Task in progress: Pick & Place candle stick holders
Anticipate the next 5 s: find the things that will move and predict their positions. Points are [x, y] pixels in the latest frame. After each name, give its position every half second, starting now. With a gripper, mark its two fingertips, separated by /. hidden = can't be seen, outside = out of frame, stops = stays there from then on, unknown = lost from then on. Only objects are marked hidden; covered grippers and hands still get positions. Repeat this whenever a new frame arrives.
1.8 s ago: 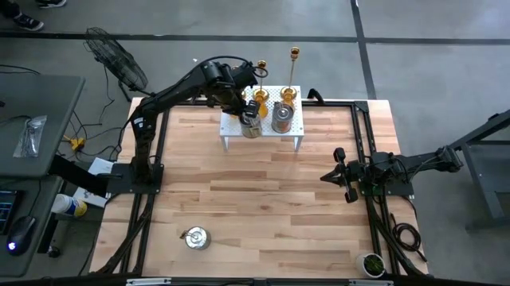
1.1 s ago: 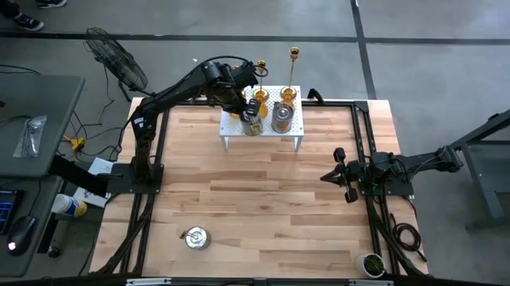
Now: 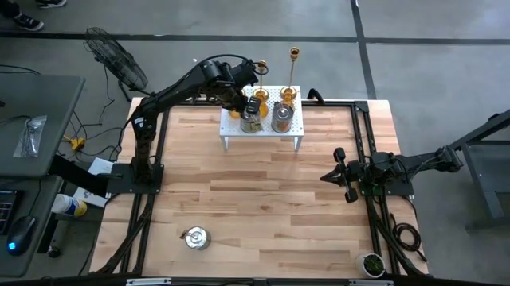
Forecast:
silver metal cup holder: [250, 120] [250, 120] [250, 119] [250, 119] [250, 119] [250, 119] [252, 119] [254, 119] [257, 118] [259, 118] [261, 118]
robot's left gripper: [239, 109]/[241, 109] [236, 106]/[244, 108] [236, 110]/[238, 111] [238, 122]/[239, 122] [241, 124]/[241, 124] [238, 122]/[238, 122] [242, 124]/[242, 124] [246, 124]/[246, 124] [248, 125]/[248, 125] stops

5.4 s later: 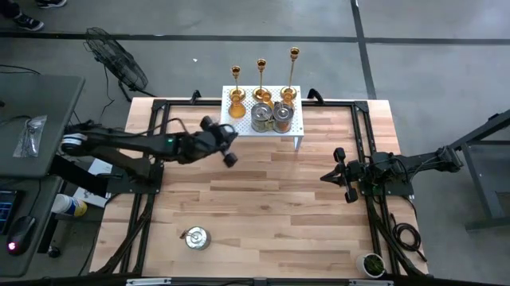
robot's left gripper: [239, 132]/[239, 132] [206, 167]/[206, 167] [185, 198]/[185, 198] [193, 221]/[193, 221] [189, 222]/[191, 231] [181, 224]/[186, 245] [187, 232]/[192, 251] [189, 230]/[194, 250] [193, 226]/[198, 246] stops

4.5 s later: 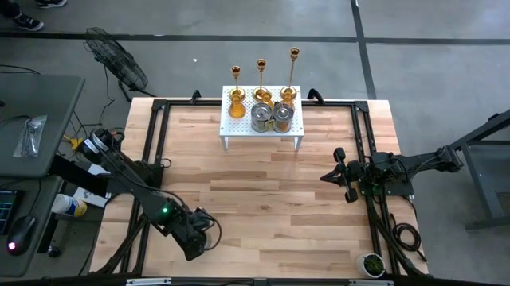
robot's left gripper: [194, 229]/[200, 249] [193, 230]/[200, 249] [193, 228]/[200, 247] [200, 234]/[205, 255] [201, 230]/[199, 253] [191, 222]/[191, 245] [193, 216]/[196, 238] [192, 220]/[196, 239] [192, 224]/[194, 235] stops

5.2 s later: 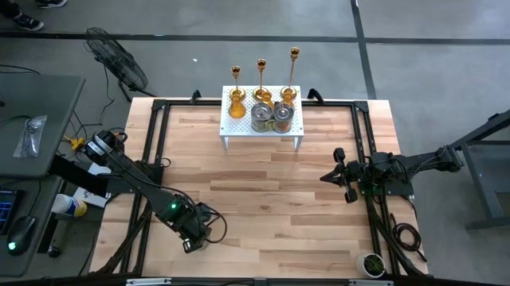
silver metal cup holder: [197, 240] [197, 239] [200, 238] [211, 226] [218, 212] [226, 199] [231, 174] [233, 150] [234, 136] [235, 128] [233, 124]
robot's left gripper: [191, 226]/[192, 229] [191, 227]/[191, 227] [194, 227]/[194, 227] [205, 215]/[205, 215] [212, 202]/[212, 202] [218, 188]/[218, 188] [222, 166]/[222, 166] [223, 139]/[223, 139] [224, 126]/[224, 126] [223, 119]/[223, 119] [222, 115]/[222, 115]

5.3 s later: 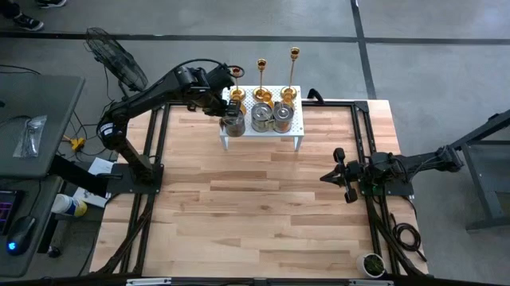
robot's left gripper: [223, 114]/[223, 114] [225, 111]/[225, 111] [226, 108]/[226, 108] [226, 108]/[226, 108] [226, 109]/[231, 110] [219, 104]/[226, 108] [215, 108]/[220, 115] [223, 137]/[224, 146] [212, 160]/[210, 169] [200, 158]/[198, 166] [190, 160]/[188, 169]

